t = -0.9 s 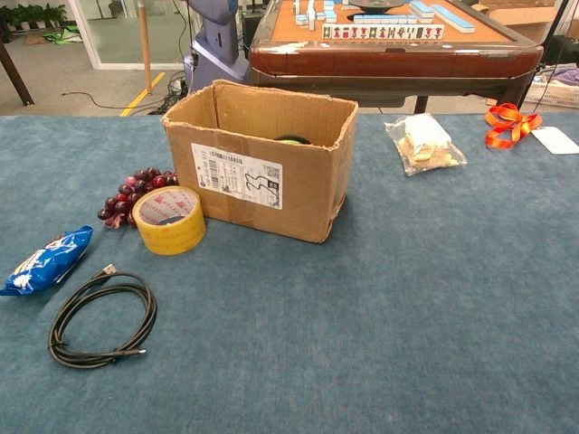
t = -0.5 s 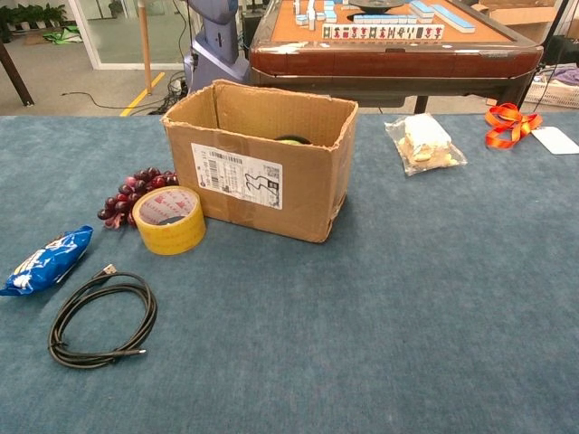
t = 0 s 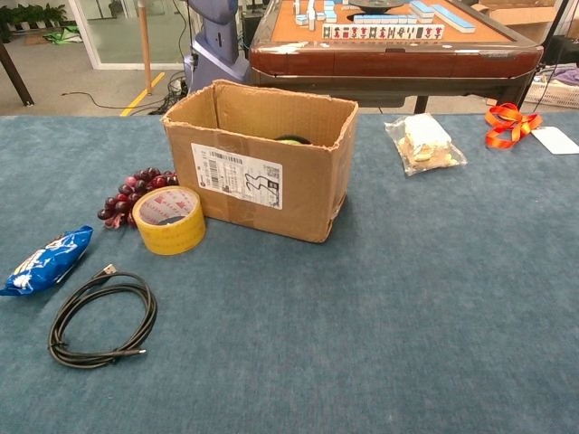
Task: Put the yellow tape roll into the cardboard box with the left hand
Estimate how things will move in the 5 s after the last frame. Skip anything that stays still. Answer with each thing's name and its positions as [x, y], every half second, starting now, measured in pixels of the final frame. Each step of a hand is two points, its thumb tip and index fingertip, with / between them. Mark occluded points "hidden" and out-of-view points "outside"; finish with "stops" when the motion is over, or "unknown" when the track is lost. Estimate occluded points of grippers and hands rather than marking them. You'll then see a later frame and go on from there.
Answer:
yellow tape roll: [169, 220] [169, 220] [169, 220] [169, 220] [169, 220] [169, 220] [169, 220] [164, 221] [160, 201] [147, 171] [111, 120]
left robot hand: outside [0, 255]/[38, 200] [70, 256]/[103, 208] [120, 252]/[150, 208] [135, 250]/[159, 211] [140, 252]/[158, 219] [141, 250]/[151, 224] [139, 242]/[143, 223] [135, 223]/[138, 203] [121, 195]/[123, 173] [85, 144]/[86, 121]

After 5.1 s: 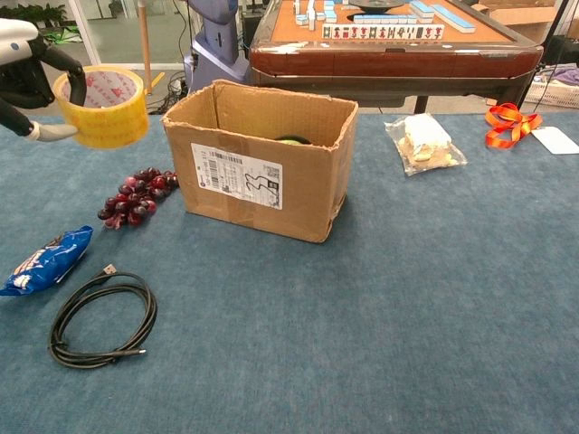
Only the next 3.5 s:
yellow tape roll: [101, 107] [138, 81] [188, 92] [213, 103] [226, 126] stops
left robot hand: [75, 130]/[76, 107] [112, 105]/[112, 80] [162, 113]/[165, 87] [189, 112]/[207, 83] [189, 98]/[220, 68] [127, 119]/[161, 91] [3, 167]/[46, 137] outside

